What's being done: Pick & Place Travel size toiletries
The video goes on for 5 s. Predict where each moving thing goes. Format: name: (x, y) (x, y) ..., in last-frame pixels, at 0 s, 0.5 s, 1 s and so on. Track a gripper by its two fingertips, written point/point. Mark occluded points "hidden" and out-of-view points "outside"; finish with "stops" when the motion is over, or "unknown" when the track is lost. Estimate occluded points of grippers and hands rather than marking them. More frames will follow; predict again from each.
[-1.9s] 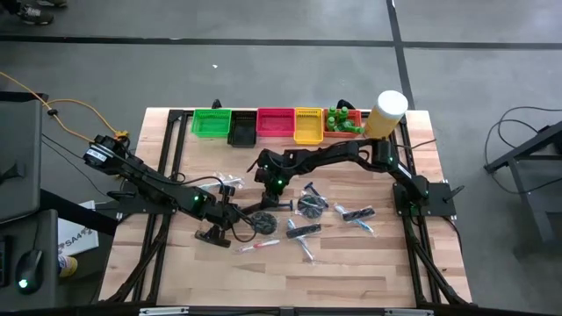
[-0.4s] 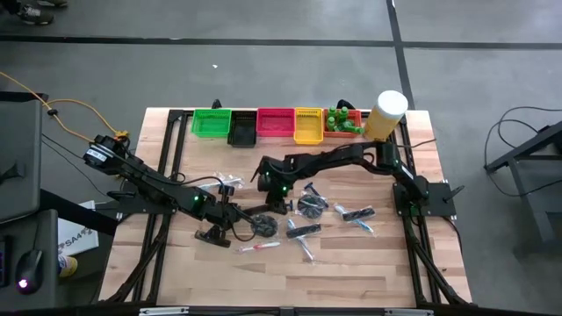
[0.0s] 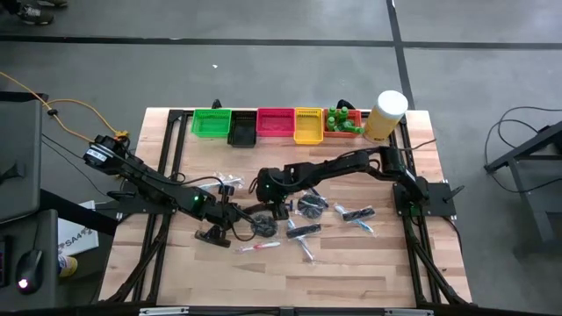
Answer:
black comb: (253, 210) (254, 210) (255, 210) (255, 210) (256, 210) (256, 210) (256, 210) (256, 208) (257, 196) (261, 182) (264, 178)
robot's left gripper: (234, 215)/(234, 215) (234, 215)/(234, 215) (235, 216)/(235, 216) (236, 216)/(236, 216) (236, 216)/(236, 216) (236, 216)/(236, 216) (236, 216)/(236, 216) (235, 214)/(235, 217) (230, 207)/(230, 210) (225, 203)/(225, 206) (228, 197)/(229, 200)
robot's right gripper: (266, 207)/(264, 197) (257, 214)/(253, 201) (254, 216)/(250, 203) (256, 215)/(252, 202) (258, 214)/(254, 201) (258, 210)/(256, 203) (258, 210)/(256, 204) (259, 209)/(257, 202) (259, 202)/(258, 195) (277, 156)/(278, 149) (275, 166)/(275, 159)

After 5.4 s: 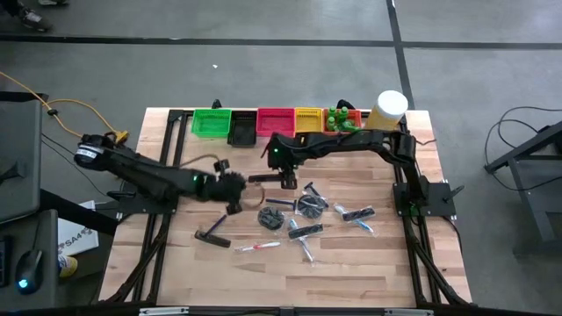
robot's left gripper: (243, 180)/(245, 186) (248, 166)/(251, 174) (252, 174)/(252, 174) (251, 179)/(251, 179) (250, 179)/(250, 179) (250, 179)/(250, 179) (257, 175)/(257, 175) stops
robot's right gripper: (278, 176)/(278, 166) (284, 179)/(285, 169) (287, 169)/(289, 164) (290, 168)/(290, 168) (287, 174)/(288, 172) (283, 174)/(291, 169) (289, 178)/(299, 170) (288, 178)/(298, 170) (284, 179)/(293, 176) stops

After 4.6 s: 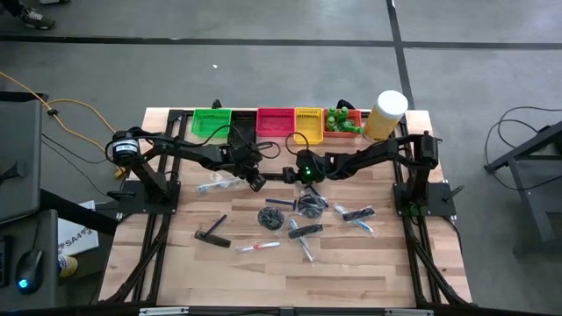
black comb: (272, 177) (272, 177) (272, 177) (272, 177) (272, 178) (272, 179) (272, 179) (272, 180) (271, 179) (275, 170) (284, 149)
robot's right gripper: (282, 178)/(292, 178) (283, 177)/(294, 178) (277, 179)/(289, 180) (276, 178)/(285, 179) (274, 177)/(283, 178) (275, 180)/(281, 180) (276, 183)/(280, 183) (276, 183)/(278, 183) (277, 183)/(277, 183) (277, 183)/(277, 183) (279, 165)/(280, 165)

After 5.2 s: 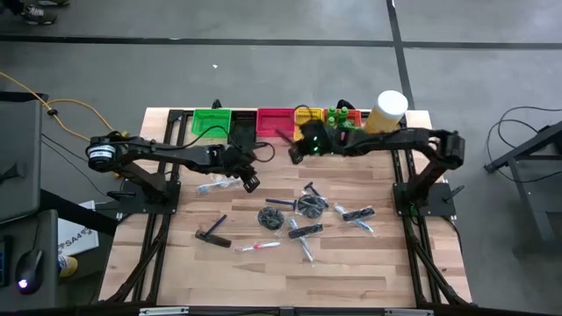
black comb: (288, 140) (306, 126) stops
plastic-wrapped black comb: (306, 231) (306, 231) (306, 231) (306, 231) (306, 231) (306, 231) (306, 231) (306, 231) (306, 229) (306, 228) (304, 199)
robot's left gripper: (254, 169)/(257, 172) (255, 169)/(258, 173) (255, 170)/(257, 173) (245, 172)/(248, 175) (241, 181)/(244, 185) stops
robot's right gripper: (293, 145)/(293, 145) (310, 128)/(311, 128) (311, 128)/(314, 127) (304, 143)/(310, 137) (308, 185)/(310, 176) (308, 227)/(307, 215) (308, 240)/(305, 225) (309, 237)/(306, 223) (308, 232)/(306, 225) (308, 231)/(306, 224) (307, 202)/(307, 195)

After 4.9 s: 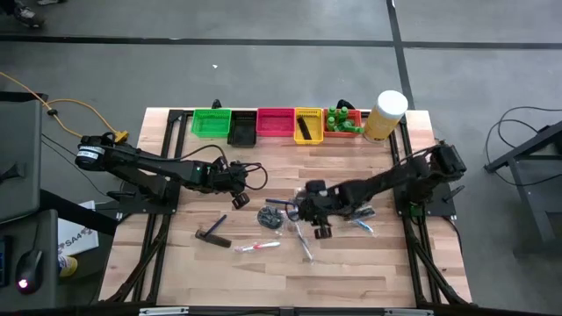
plastic-wrapped black comb: (304, 212) (306, 149) (312, 112) (311, 118) (311, 123) (310, 128) stops
robot's right gripper: (308, 215)/(307, 207) (307, 158)/(308, 151) (308, 115)/(313, 111) (305, 122)/(311, 119) (308, 127)/(318, 120) (339, 163)/(347, 153) (363, 203)/(364, 189) (366, 211)/(366, 197) (369, 216)/(367, 202) (367, 218)/(364, 205) (360, 219)/(358, 209)

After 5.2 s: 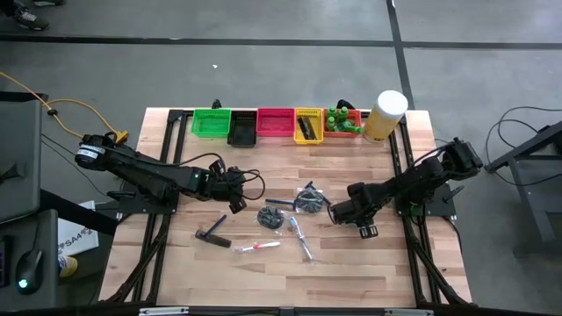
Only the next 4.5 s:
robot's left gripper: (241, 180)/(243, 185) (240, 180)/(243, 185) (239, 180)/(241, 185) (239, 180)/(241, 185) (236, 180)/(239, 184) (233, 183)/(235, 188) (225, 209)/(225, 214) (220, 225)/(215, 241) (221, 232)/(215, 248) (219, 232)/(212, 248)
robot's right gripper: (360, 218)/(358, 211) (358, 206)/(357, 200) (312, 154)/(313, 148) (300, 110)/(305, 106) (302, 123)/(308, 120) (304, 129)/(314, 121) (309, 170)/(315, 160) (302, 195)/(307, 182) (300, 210)/(304, 196) (299, 210)/(303, 196)

